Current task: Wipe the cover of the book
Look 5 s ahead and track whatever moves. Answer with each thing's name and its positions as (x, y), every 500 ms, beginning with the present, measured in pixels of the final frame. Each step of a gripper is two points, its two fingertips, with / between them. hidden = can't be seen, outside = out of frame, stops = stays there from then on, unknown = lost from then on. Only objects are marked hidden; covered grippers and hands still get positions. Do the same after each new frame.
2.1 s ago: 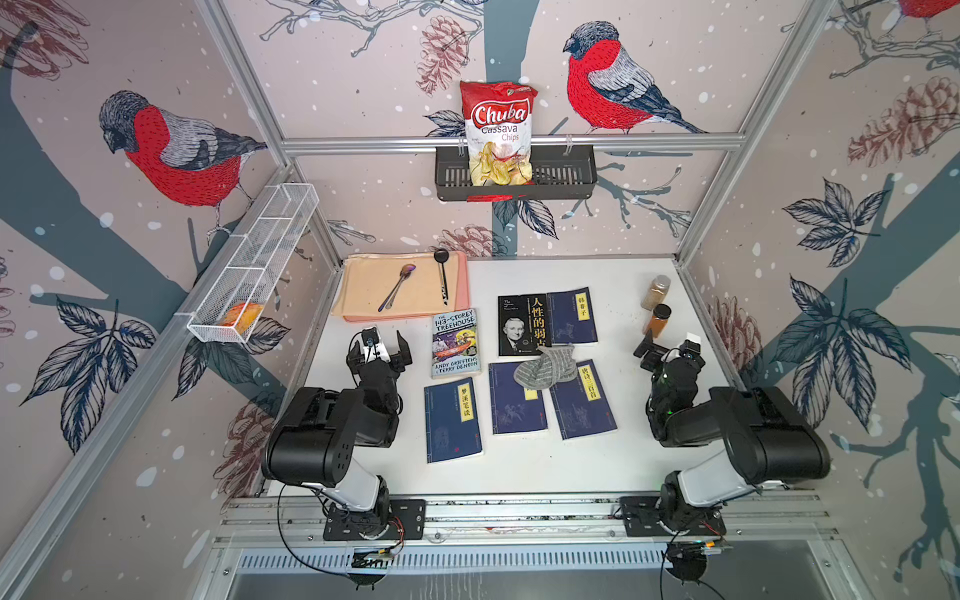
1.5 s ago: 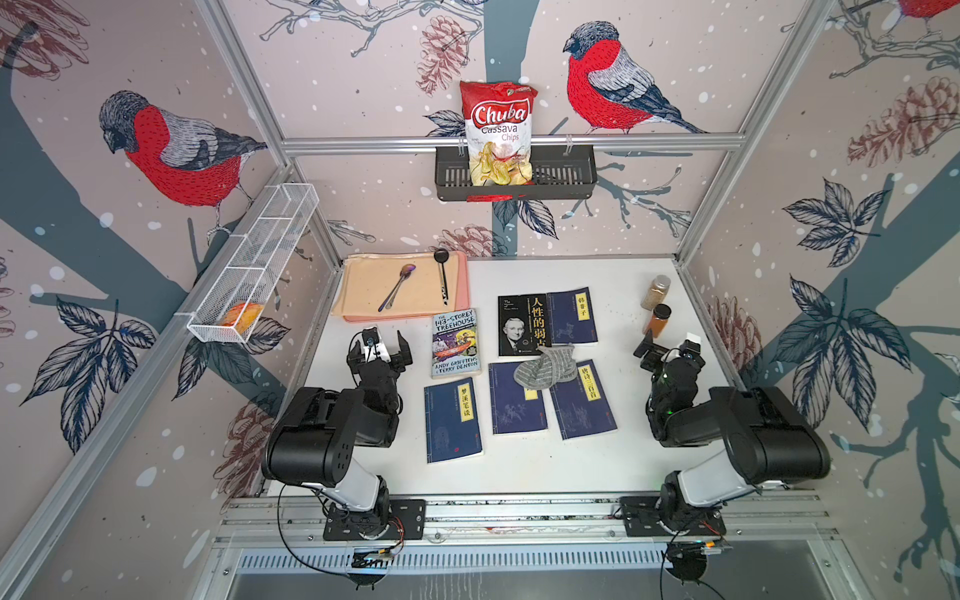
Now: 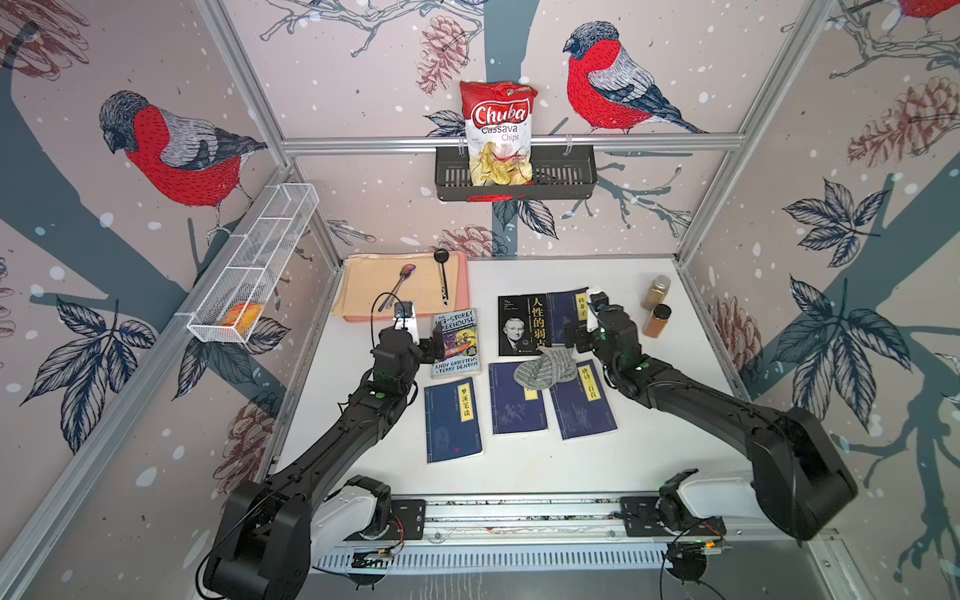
grey striped cloth: (546, 367) (546, 367) (542, 371) (542, 371) (547, 365) (544, 354) (538, 354) (534, 362) (532, 365) (531, 368) (526, 374)
blue book with yellow label: (453, 418) (453, 418) (453, 418) (453, 418) (453, 418) (453, 418) (453, 418) (454, 418) (461, 417) (467, 415) (474, 414)
robot's left gripper: (402, 323)/(438, 324) (429, 355)/(461, 359) (428, 370)/(460, 372) (427, 370)/(459, 373) (429, 375)/(459, 377) (426, 390)/(451, 389) (427, 410)/(447, 408) (440, 411)/(454, 409) (425, 411)/(445, 406) (424, 426)/(444, 421) (451, 416)/(464, 413)
robot's right gripper: (564, 318)/(601, 308) (540, 358)/(573, 345) (526, 372)/(557, 358) (533, 370)/(557, 362) (548, 365)/(556, 362) (546, 350)/(550, 349) (537, 356)/(541, 354) (533, 363)/(537, 361) (533, 365)/(537, 363) (531, 371)/(534, 369) (528, 372)/(531, 370)

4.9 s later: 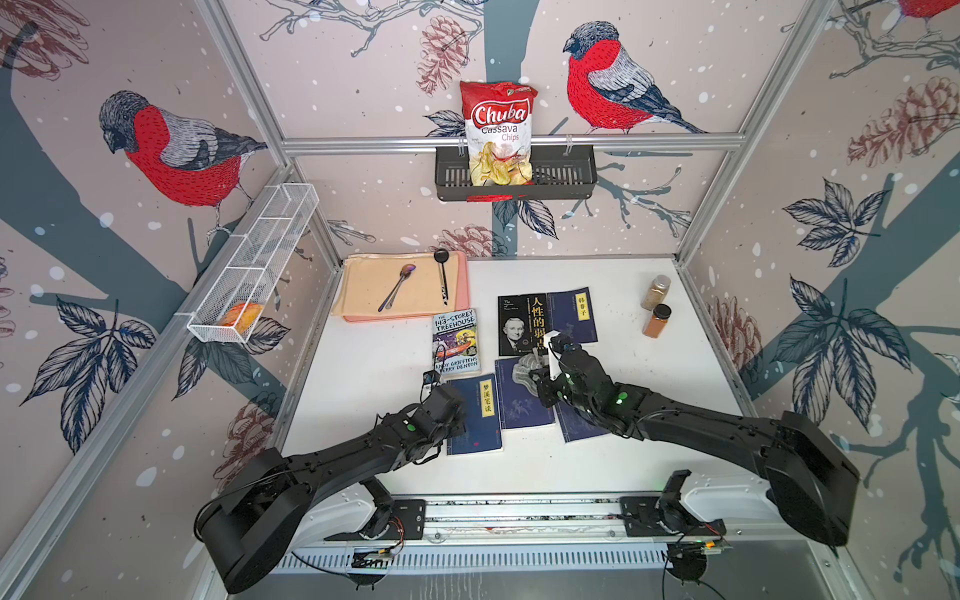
grey striped cloth: (530, 371) (512, 390) (495, 409) (492, 426) (493, 404) (490, 417) (492, 385) (494, 426) (494, 375) (487, 415) (490, 390)
robot's left gripper: (447, 418)/(462, 414) (457, 412)/(470, 410) (444, 389)/(451, 388) (462, 389)/(463, 389) (466, 386)/(470, 386) stops
robot's right gripper: (529, 372)/(533, 370) (521, 377)/(525, 375) (494, 404)/(497, 401) (492, 435)/(494, 433) (493, 411)/(496, 409) (489, 415)/(492, 414) (491, 390)/(493, 389) (494, 431)/(497, 430) (492, 381)/(494, 380) (492, 434)/(495, 433) (485, 406)/(488, 405)

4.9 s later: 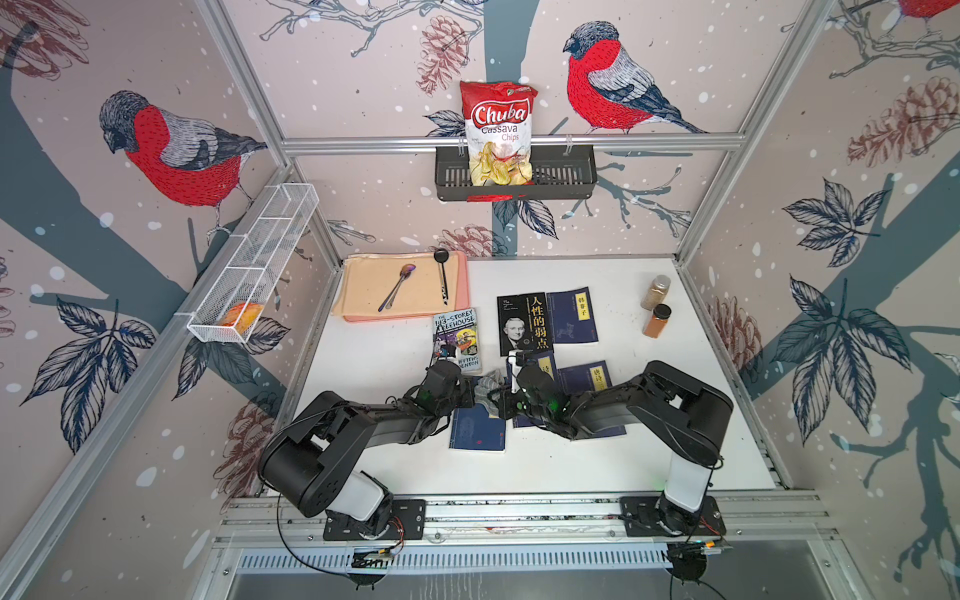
grey striped cloth: (490, 390) (489, 392) (477, 415) (481, 405) (482, 396) (482, 391) (483, 388) (485, 385) (488, 391) (487, 406) (481, 428)
robot's left gripper: (470, 384)/(470, 384) (470, 385)/(470, 385) (468, 387)/(468, 387) (467, 388)/(467, 388) (464, 393)/(464, 393) (458, 409)/(464, 408) (443, 427)/(451, 426) (460, 440)/(468, 440) (463, 441)/(470, 440) (448, 409)/(458, 408) (463, 391)/(468, 391)
robot's right gripper: (488, 397)/(491, 396) (481, 426)/(484, 424) (471, 420)/(474, 419) (472, 407)/(474, 406) (476, 396)/(479, 395) (480, 393)/(483, 391) (484, 392)/(486, 391) (483, 389)/(486, 388) (486, 391)/(488, 389) (484, 407)/(487, 405) (479, 436)/(482, 434)

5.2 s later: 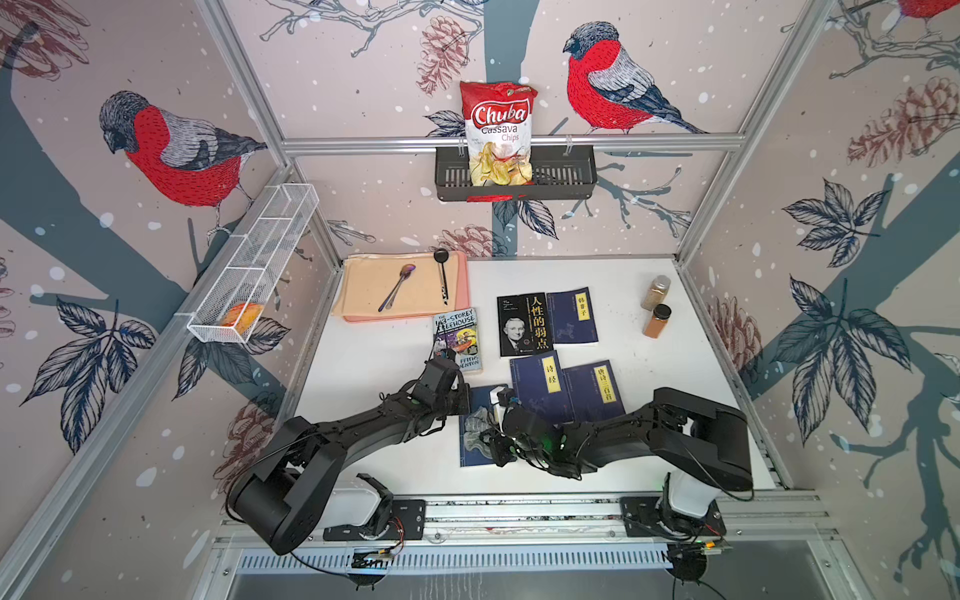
grey striped cloth: (480, 432) (485, 429) (466, 436) (464, 443) (472, 427) (466, 446) (465, 433) (470, 413) (486, 400) (507, 400) (491, 420)
robot's right gripper: (479, 436)/(482, 434) (484, 433)/(487, 431) (467, 441)/(470, 438) (465, 449)/(467, 446) (476, 416)/(478, 414) (471, 431)/(473, 429) (471, 429)/(474, 427) (462, 402)/(464, 401) (474, 382)/(476, 380) (511, 385)/(513, 384) (491, 430)/(494, 429)

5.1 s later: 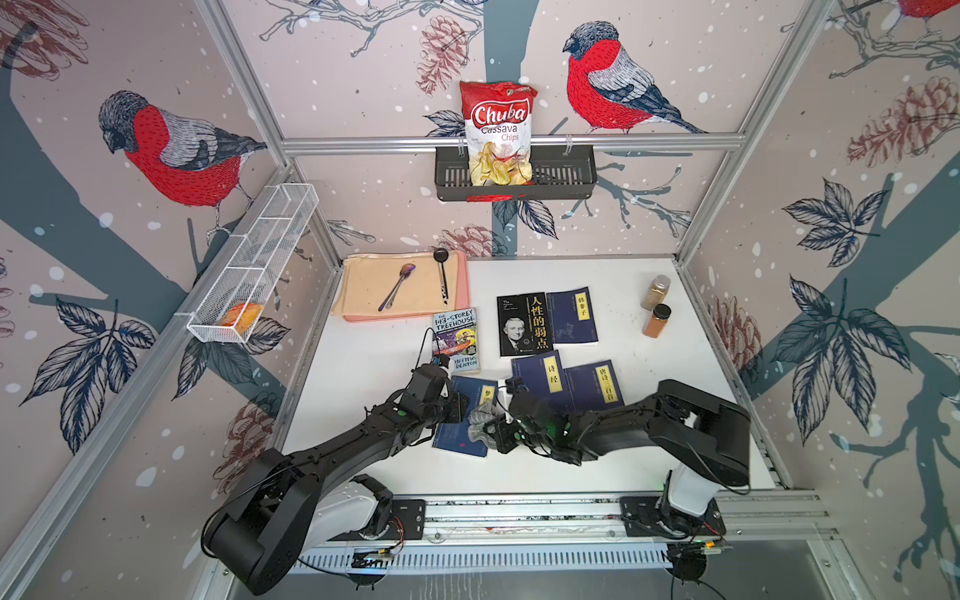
grey striped cloth: (485, 426) (513, 398) (555, 390) (548, 394) (544, 377) (538, 398) (540, 382) (536, 384) (517, 403) (523, 402) (527, 403)
robot's left gripper: (458, 400)/(469, 400) (465, 397)/(476, 397) (510, 379)/(520, 381) (525, 369)/(532, 371) (525, 371)/(530, 372) stops
robot's right gripper: (483, 427)/(486, 426) (515, 390)/(518, 388) (558, 391)/(561, 391) (546, 402)/(549, 402) (543, 374)/(546, 374) (540, 396)/(543, 396) (536, 401)/(539, 401) (528, 380)/(530, 380) (515, 415)/(517, 415) (520, 396)/(523, 396) (525, 396)/(527, 396)

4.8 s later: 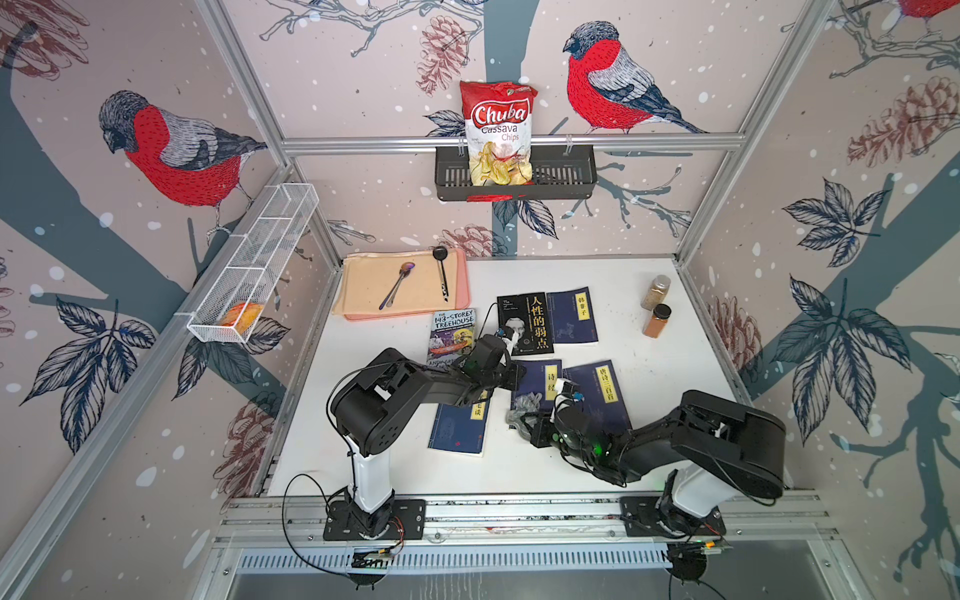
grey striped cloth: (523, 414) (531, 388) (541, 373) (539, 391) (534, 401) (535, 389) (535, 377) (543, 378) (539, 376) (529, 393) (516, 395)
navy book with yellow label: (537, 394) (537, 394) (537, 394) (525, 399) (519, 402) (520, 402) (522, 402) (529, 400) (533, 399) (529, 397) (515, 389)
robot's left gripper: (521, 372)/(525, 372) (519, 371)/(523, 372) (520, 372)/(524, 373) (520, 374)/(524, 375) (518, 377)/(522, 379) (511, 383)/(516, 384) (502, 386)/(508, 387) (503, 393)/(509, 395) (504, 399)/(509, 400) (500, 383)/(504, 384) (505, 404)/(507, 405)
robot's right gripper: (524, 419)/(527, 419) (529, 381)/(532, 381) (545, 404)/(547, 404) (542, 386)/(545, 386) (538, 399)/(541, 399) (536, 371)/(538, 371) (535, 368)/(538, 367) (548, 392)/(551, 392) (542, 378)/(545, 377) (531, 402)/(534, 401) (512, 394)/(514, 394)

